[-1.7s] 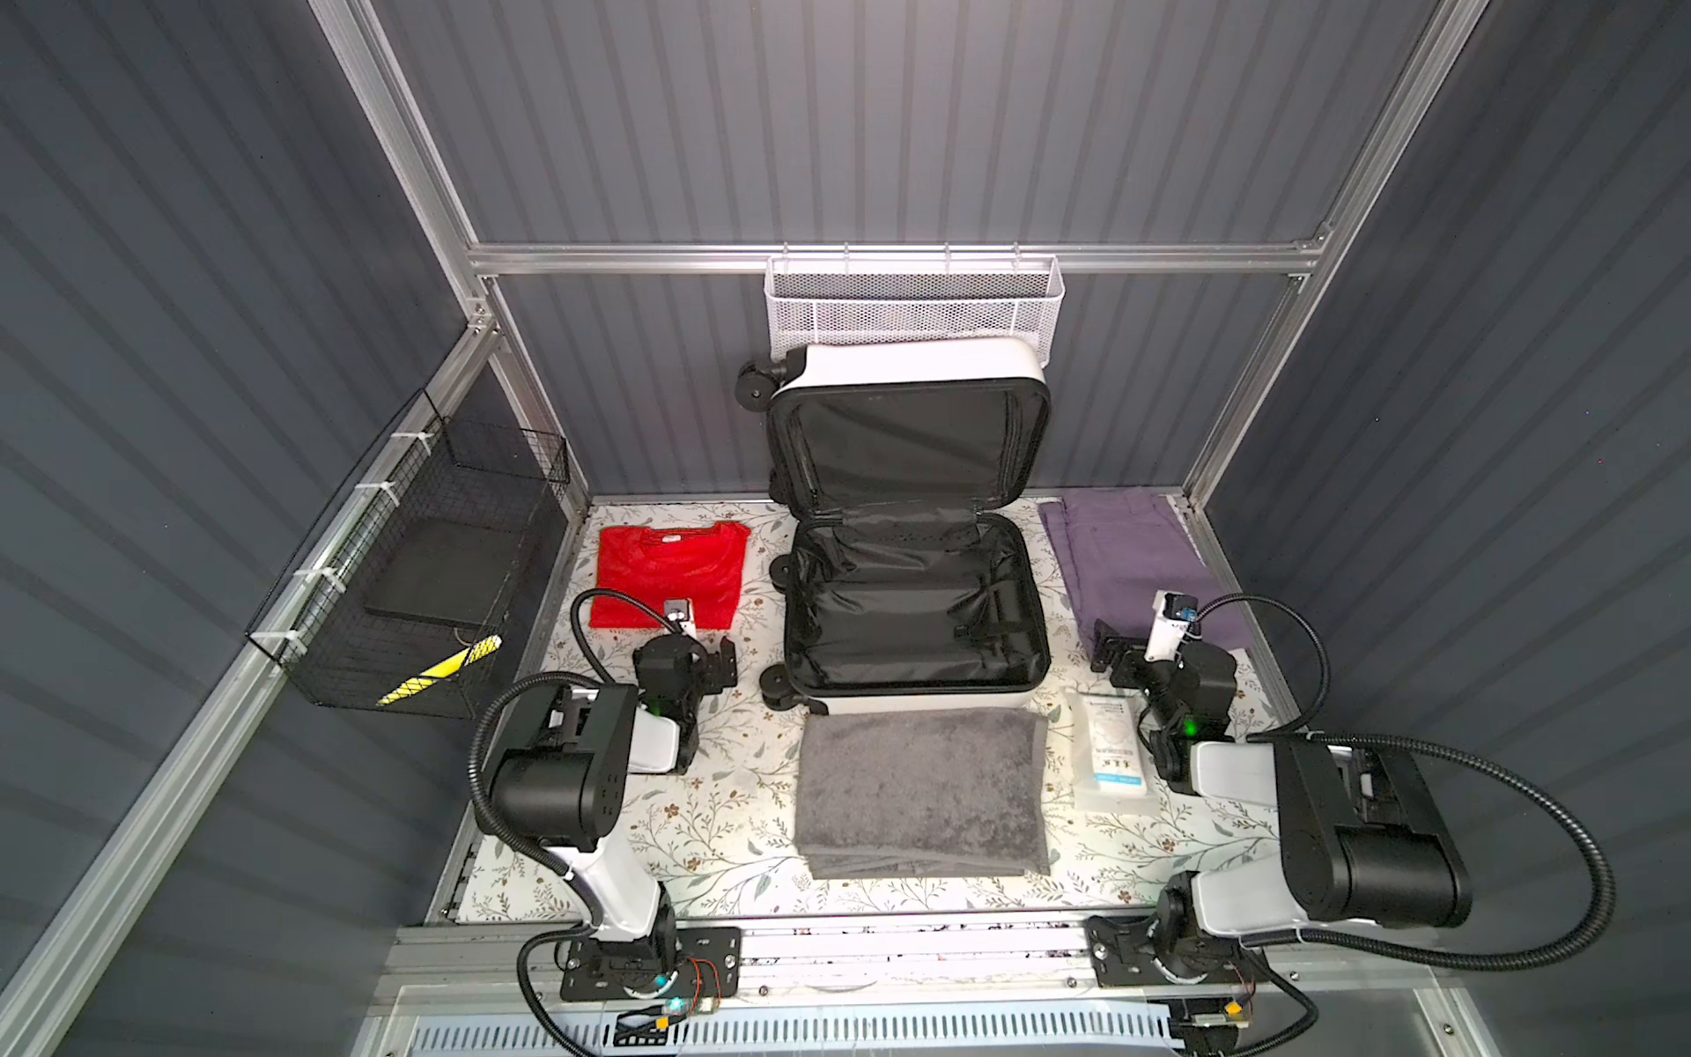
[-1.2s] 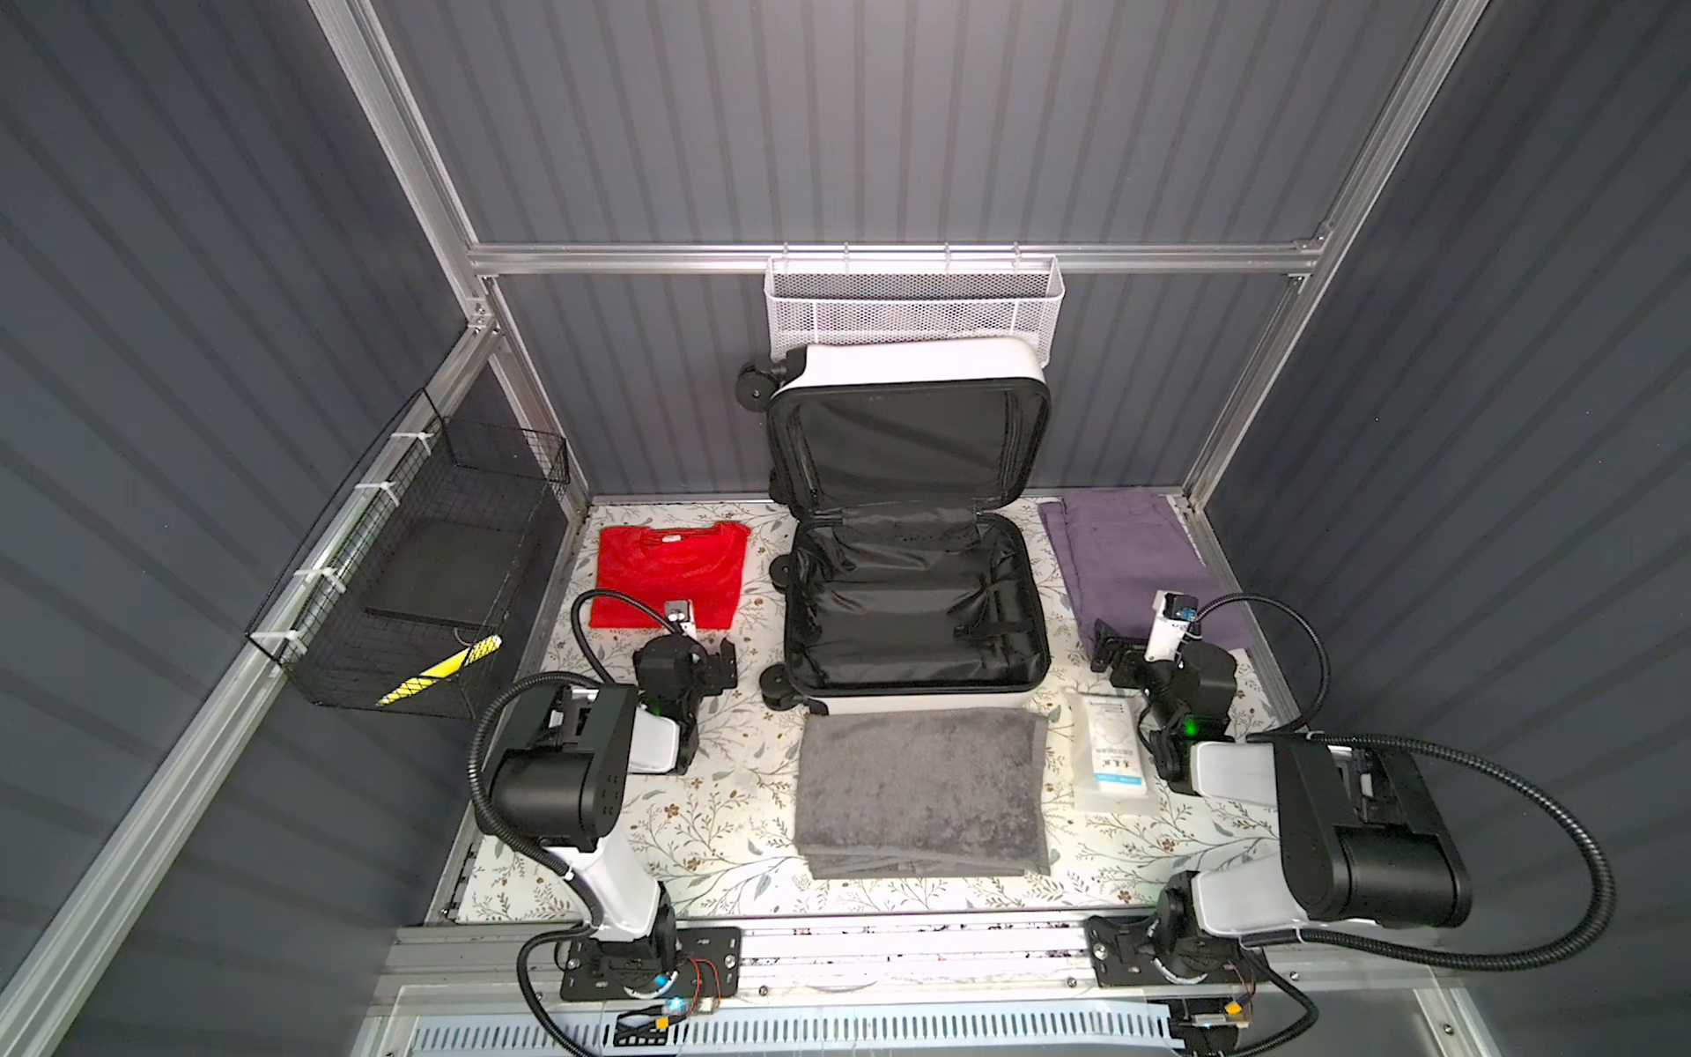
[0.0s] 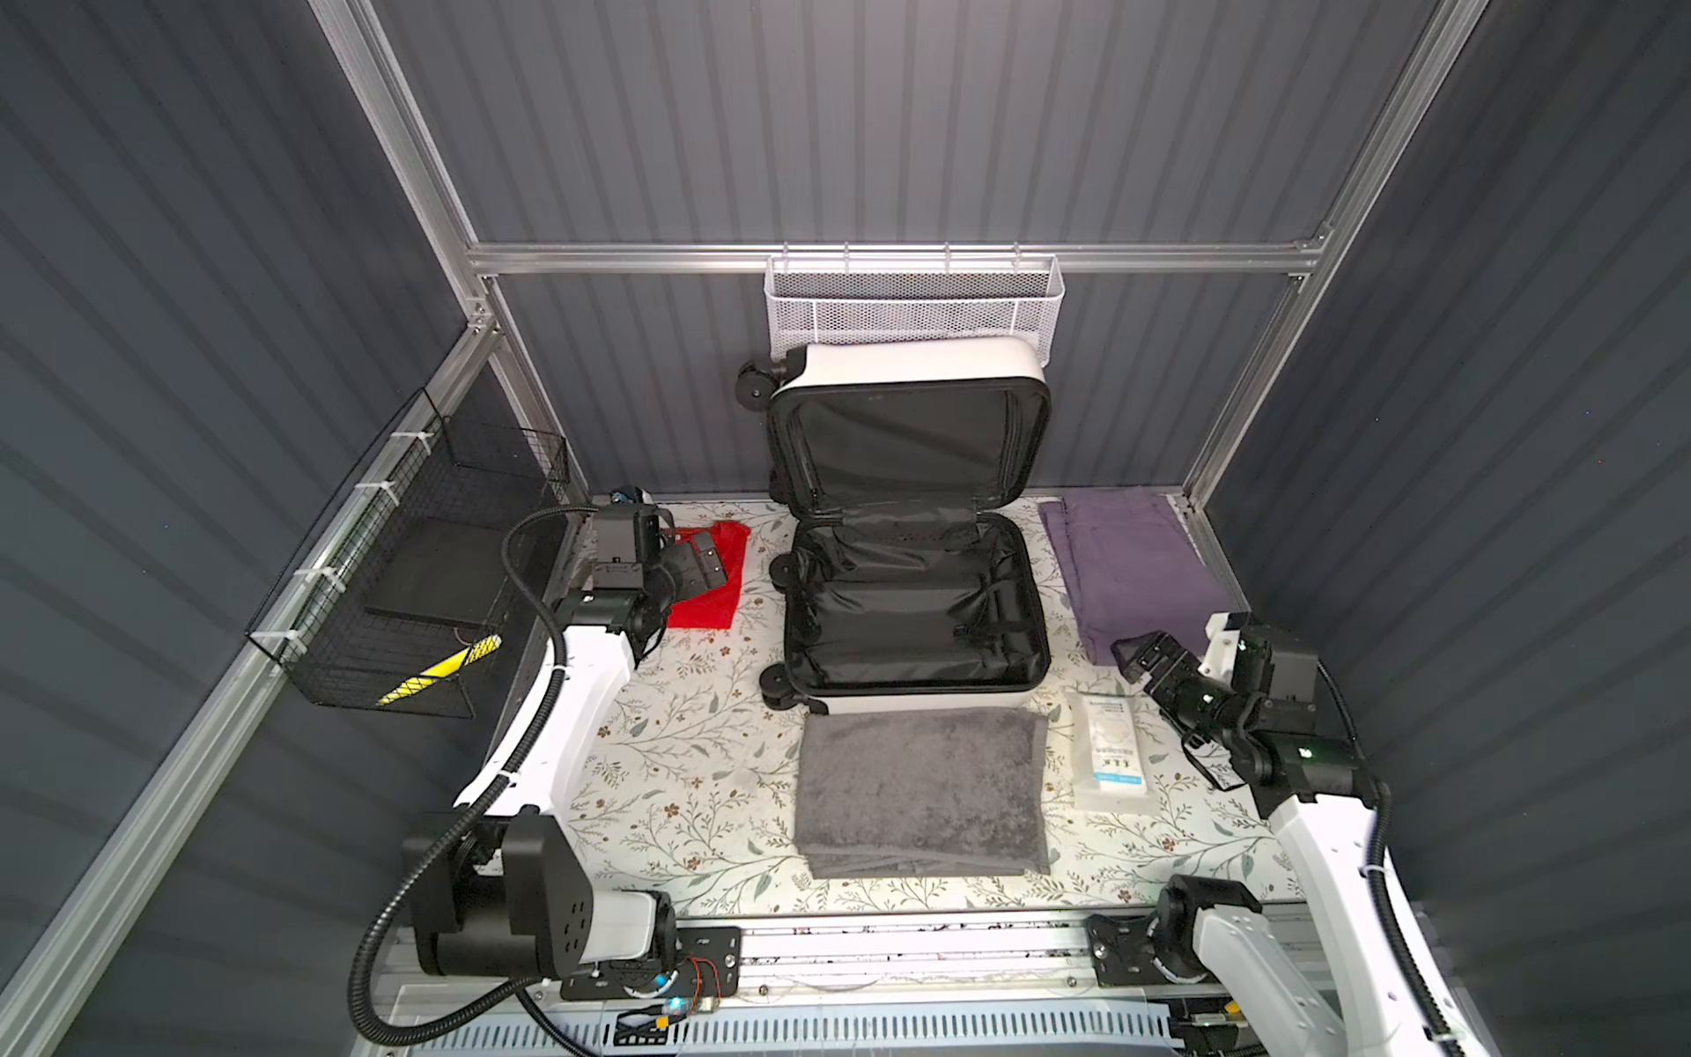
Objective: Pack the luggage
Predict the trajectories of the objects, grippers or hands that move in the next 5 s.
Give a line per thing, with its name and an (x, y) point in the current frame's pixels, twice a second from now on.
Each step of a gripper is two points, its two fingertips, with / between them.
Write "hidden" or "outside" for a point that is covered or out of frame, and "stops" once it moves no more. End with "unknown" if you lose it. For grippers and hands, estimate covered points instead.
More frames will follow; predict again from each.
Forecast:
folded gray towel: (922, 790) (922, 790) (922, 790) (922, 790) (922, 790) (922, 790) (922, 790) (922, 790) (931, 772) (939, 754) (940, 685)
robot's left gripper: (649, 573)/(713, 551) (710, 623)/(773, 604) (734, 717)/(789, 698) (762, 764)/(809, 745) (783, 779)/(828, 767) (788, 778)/(832, 769) (802, 770)/(841, 763) (830, 771)/(831, 771) (831, 761)/(834, 760) (835, 724)/(838, 723) (853, 644)/(856, 644)
robot's right gripper: (1116, 643)/(1158, 689) (1072, 717)/(1113, 758) (1034, 757)/(1078, 787) (1018, 763)/(1061, 790) (1014, 765)/(1061, 792) (1004, 769)/(1051, 795) (996, 763)/(1033, 785) (1008, 777)/(1015, 781) (1022, 777)/(1028, 780) (1029, 747)/(1035, 750) (1023, 658)/(1029, 662)

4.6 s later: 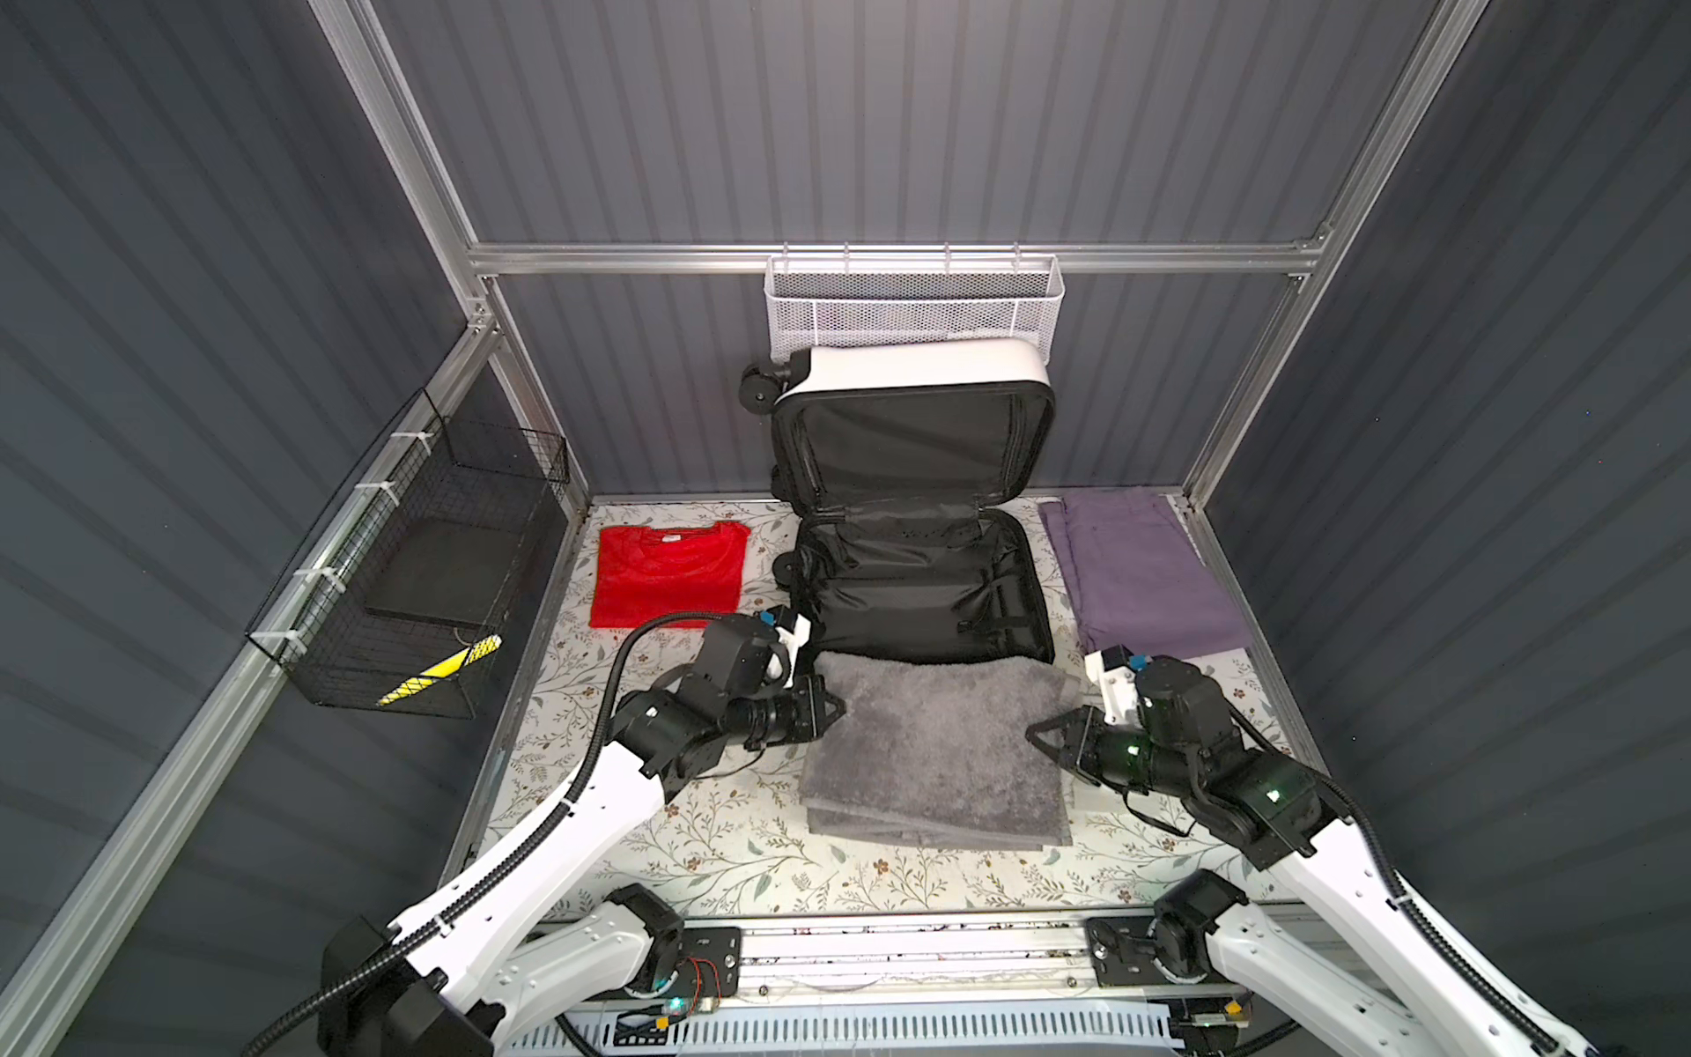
folded gray towel: (941, 750) (939, 669) (938, 587) (925, 596) (914, 606) stops
robot's left gripper: (838, 711)/(840, 710) (847, 625)/(849, 624) (847, 564)/(850, 563) (836, 576)/(839, 576) (830, 575)/(833, 575) (812, 576)/(840, 575) (801, 528)/(859, 523) (815, 557)/(871, 552) (820, 561)/(875, 557) (815, 575)/(871, 575) (828, 559)/(887, 562)
robot's right gripper: (1029, 736)/(1035, 740) (1027, 637)/(1033, 642) (1018, 563)/(1023, 567) (999, 573)/(1005, 577) (978, 586)/(997, 596) (990, 542)/(1027, 560) (977, 545)/(1014, 562) (953, 559)/(989, 576) (955, 540)/(993, 559) (978, 573)/(1017, 593) (1025, 595)/(1064, 621)

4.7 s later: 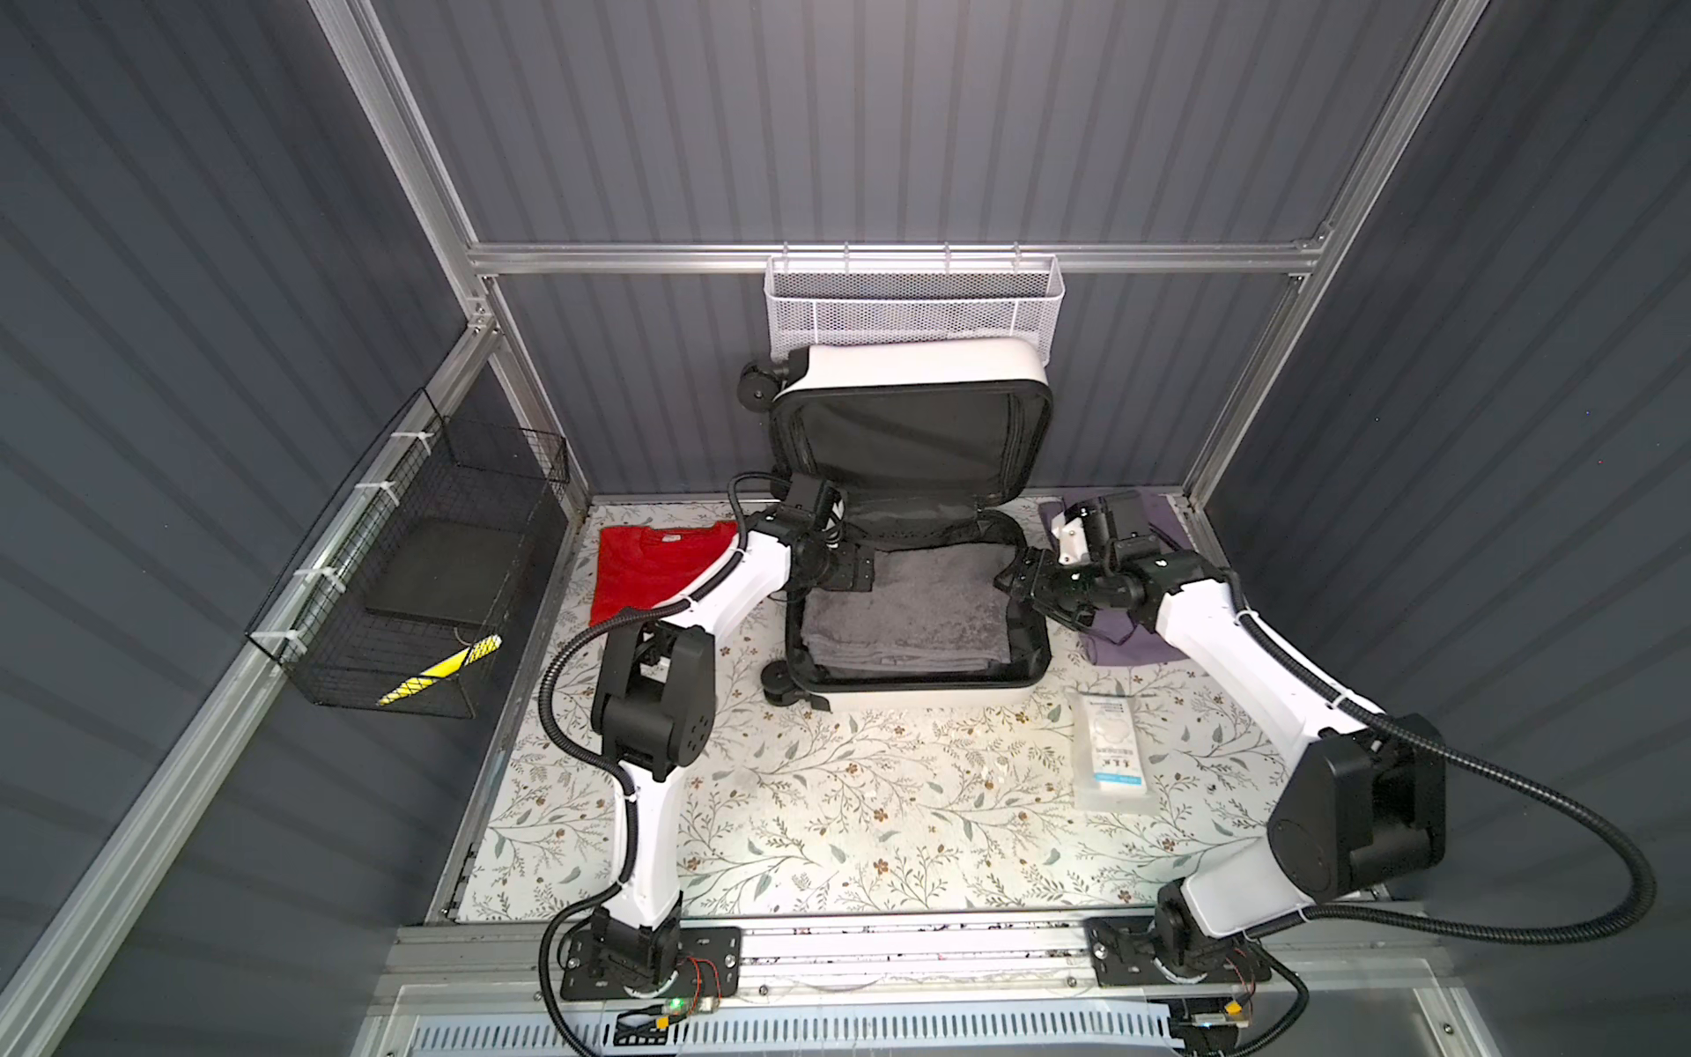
robot's left gripper: (815, 575)/(871, 576) (840, 575)/(901, 581) (862, 635)/(924, 640) (922, 679)/(985, 689) (936, 688)/(998, 699) (942, 695)/(1006, 707) (949, 713)/(1013, 719) (982, 765)/(1041, 771) (1015, 773)/(1061, 776) (1038, 768)/(1075, 771) (1052, 769)/(1070, 771)
robot's right gripper: (993, 582)/(1032, 603) (1040, 612)/(1079, 641) (1065, 653)/(1103, 687) (1117, 691)/(1155, 737) (1106, 728)/(1145, 777) (1084, 742)/(1116, 791) (1055, 738)/(1092, 782) (1126, 679)/(1161, 732) (1144, 676)/(1172, 730) (1134, 678)/(1159, 730) (1124, 679)/(1145, 729)

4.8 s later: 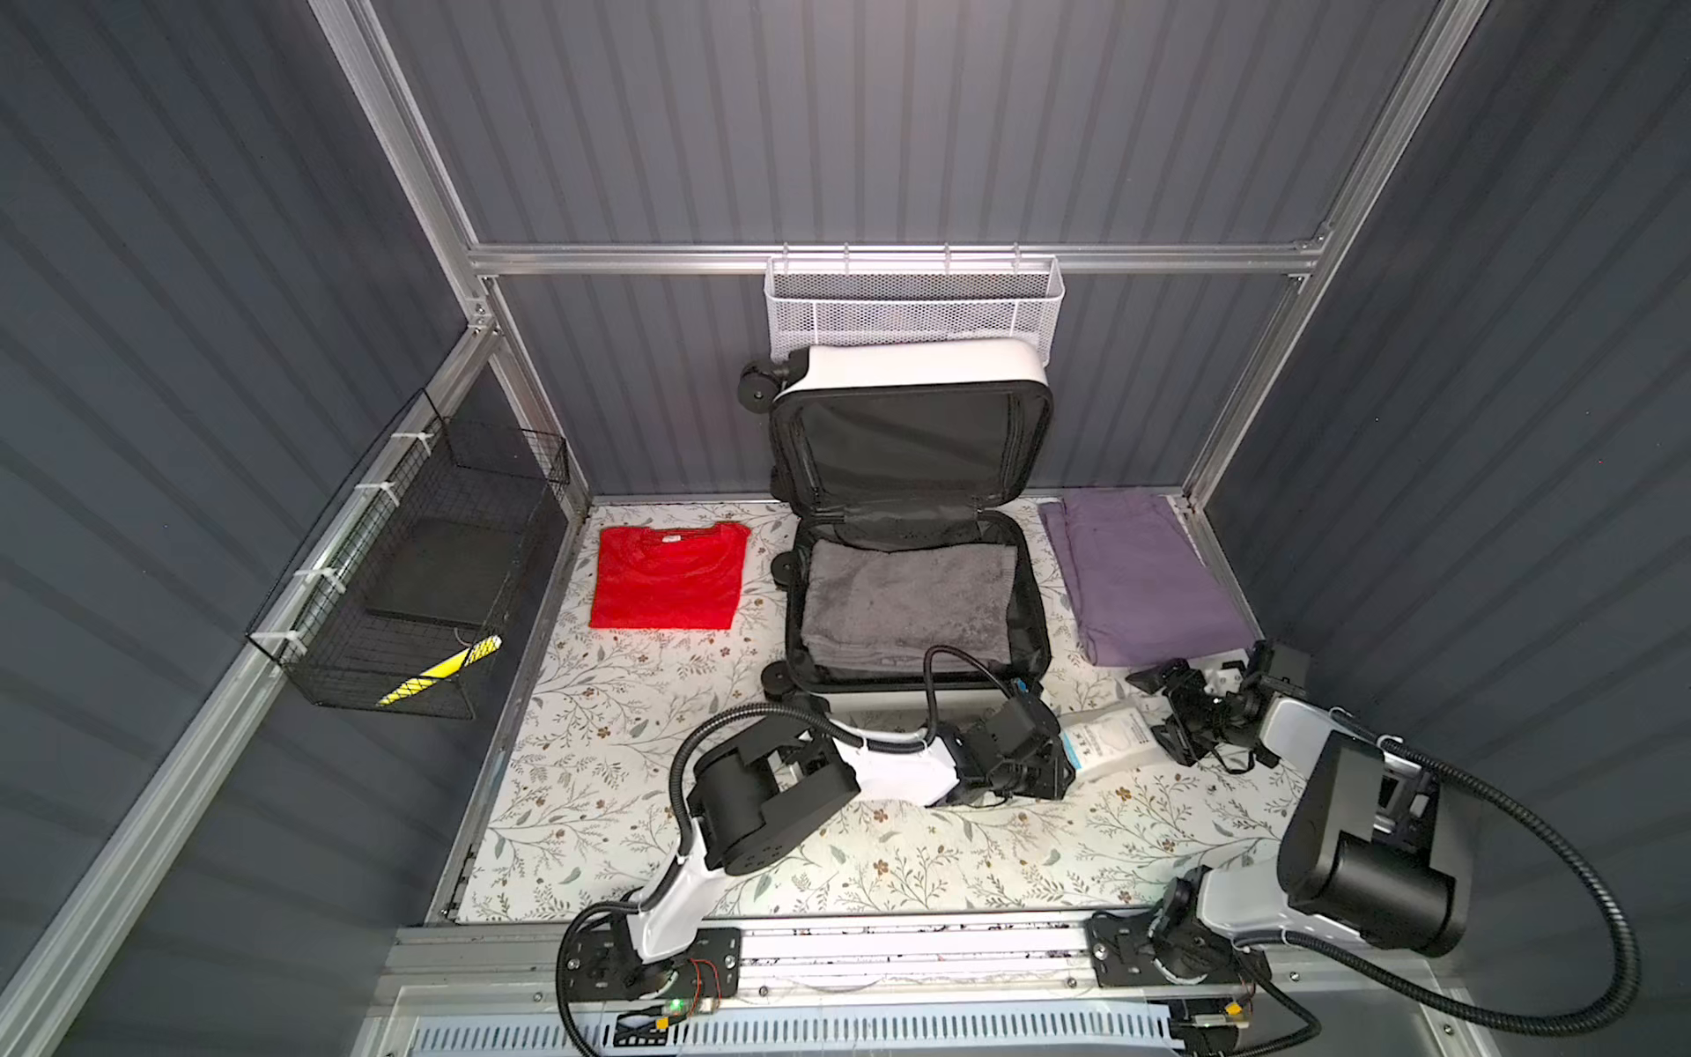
clear toiletry pouch: (1104, 743) (1079, 752) (1054, 762) (1030, 772) (1012, 780) (1012, 782) (1001, 727) (982, 634) (963, 568) (941, 608) (920, 645)
robot's left gripper: (1046, 770)/(1073, 772) (1060, 770)/(1062, 770) (1022, 778)/(1023, 778) (969, 799)/(970, 799) (955, 800)/(956, 800) (954, 799)/(955, 799) (963, 784)/(964, 784) (964, 637)/(965, 637) (900, 573)/(901, 573) (877, 638)/(878, 638) (868, 656)/(869, 656)
robot's right gripper: (1128, 679)/(1150, 730) (1116, 684)/(1135, 730) (1081, 722)/(1103, 765) (1073, 733)/(1097, 775) (1051, 734)/(1071, 765) (1050, 746)/(1055, 753) (1055, 723)/(1056, 724) (1056, 589)/(1057, 591) (1003, 535)/(1004, 537) (966, 579)/(967, 581) (952, 612)/(954, 613)

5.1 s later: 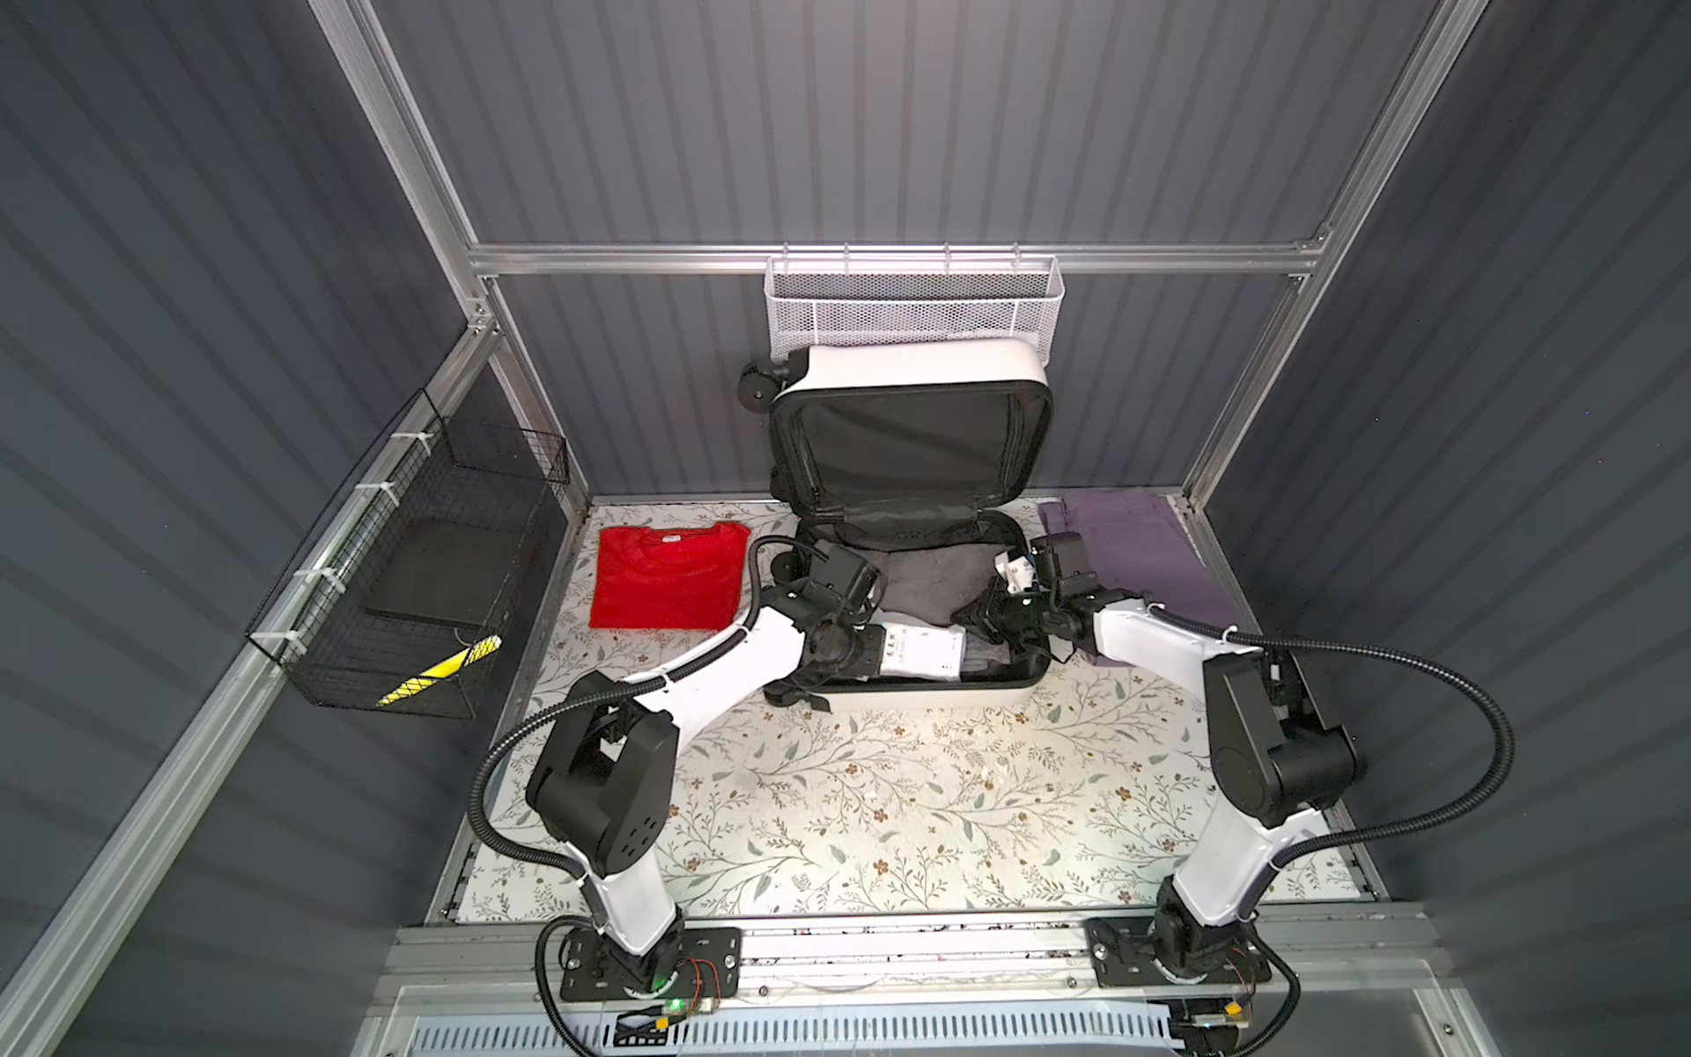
robot's left gripper: (867, 659)/(868, 659) (858, 674)/(864, 675) (819, 640)/(883, 646) (857, 608)/(918, 611) (854, 637)/(914, 636) (849, 625)/(910, 623) (876, 602)/(935, 599) (873, 625)/(931, 625) (904, 582)/(961, 582) (922, 596)/(974, 591) (927, 586)/(979, 579)
robot's right gripper: (951, 618)/(952, 619) (946, 631)/(949, 634) (947, 594)/(966, 610) (947, 614)/(953, 620) (939, 636)/(946, 643) (949, 589)/(969, 611) (985, 595)/(1009, 620) (1028, 594)/(1053, 625) (1128, 615)/(1154, 661) (1151, 561)/(1179, 604) (1138, 599)/(1172, 638)

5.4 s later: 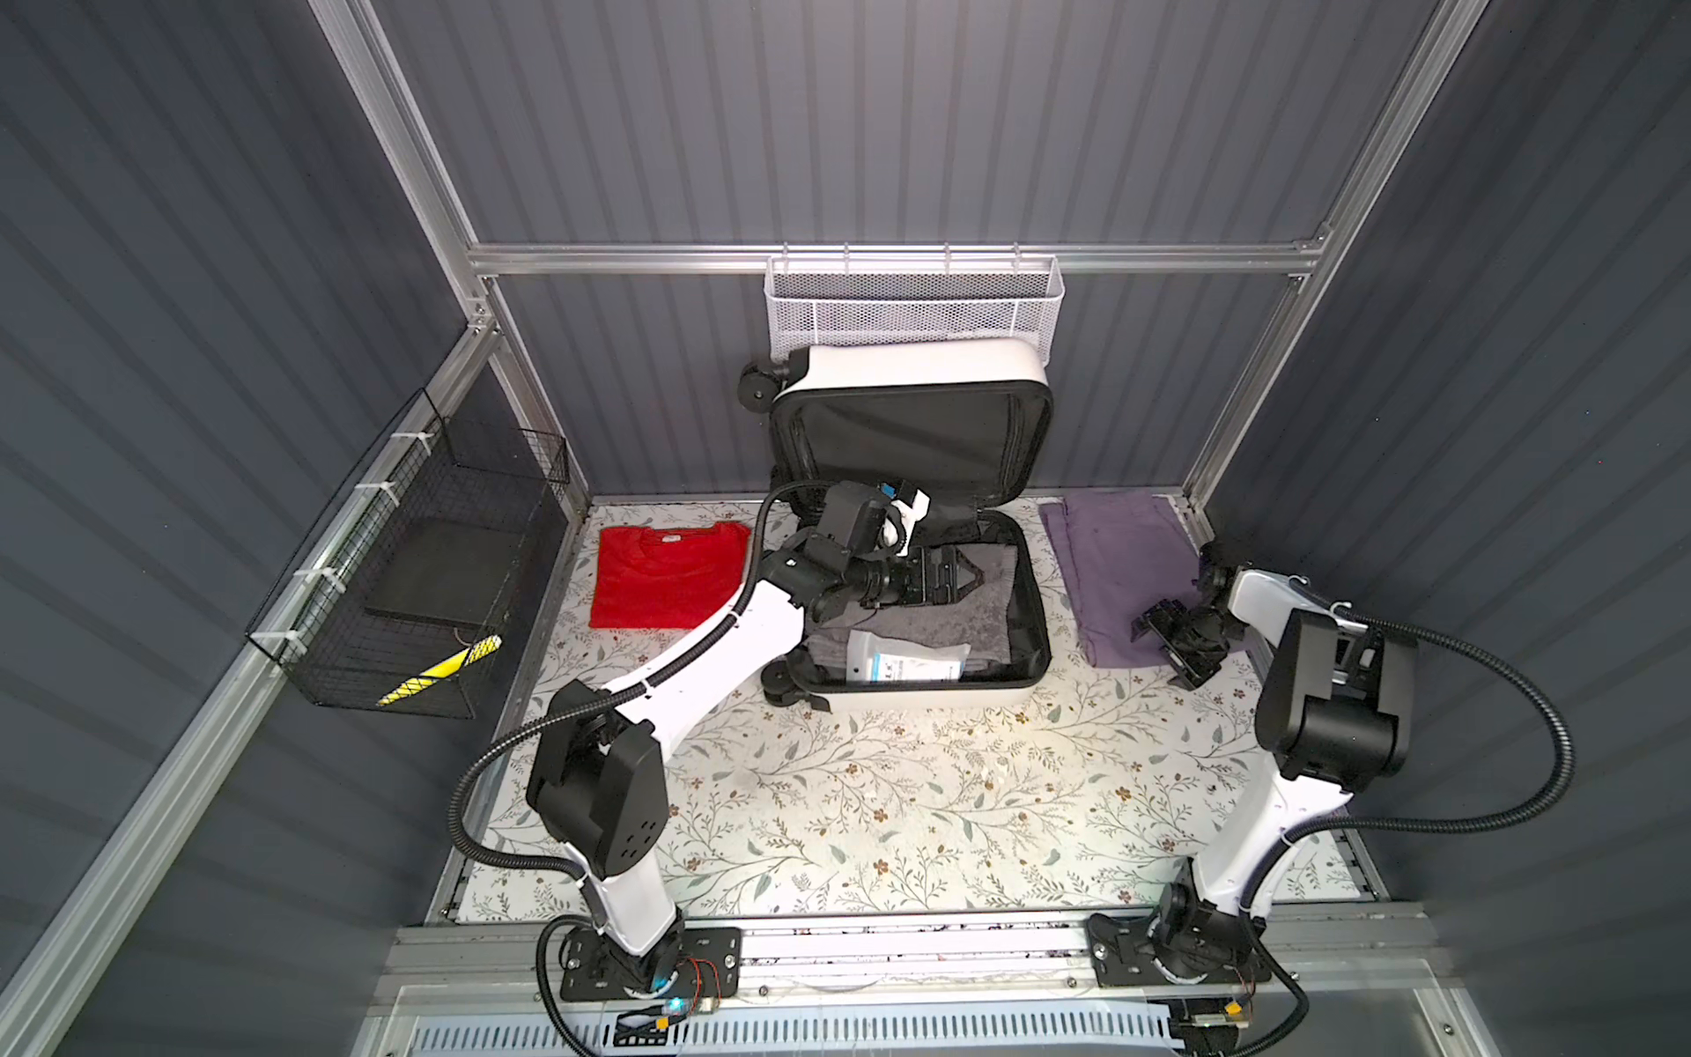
folded purple pants: (1133, 579) (1133, 579) (1133, 579) (1131, 581) (1130, 617) (1129, 651) stops
robot's left gripper: (929, 584)/(982, 578) (927, 592)/(981, 587) (927, 598)/(981, 593) (927, 599)/(981, 593) (930, 596)/(984, 591) (931, 602)/(984, 597) (938, 613)/(991, 609) (986, 667)/(1043, 665) (997, 668)/(1055, 666) (1015, 691)/(1075, 689) (1064, 742)/(1123, 725)
robot's right gripper: (1133, 640)/(1168, 681) (1132, 633)/(1166, 676) (1126, 642)/(1153, 681) (1136, 658)/(1138, 661) (1133, 709)/(1135, 712) (1096, 734)/(1113, 764) (1132, 663)/(1164, 709) (1217, 697)/(1248, 754) (1208, 712)/(1238, 766) (1187, 731)/(1210, 785) (1209, 683)/(1228, 742)

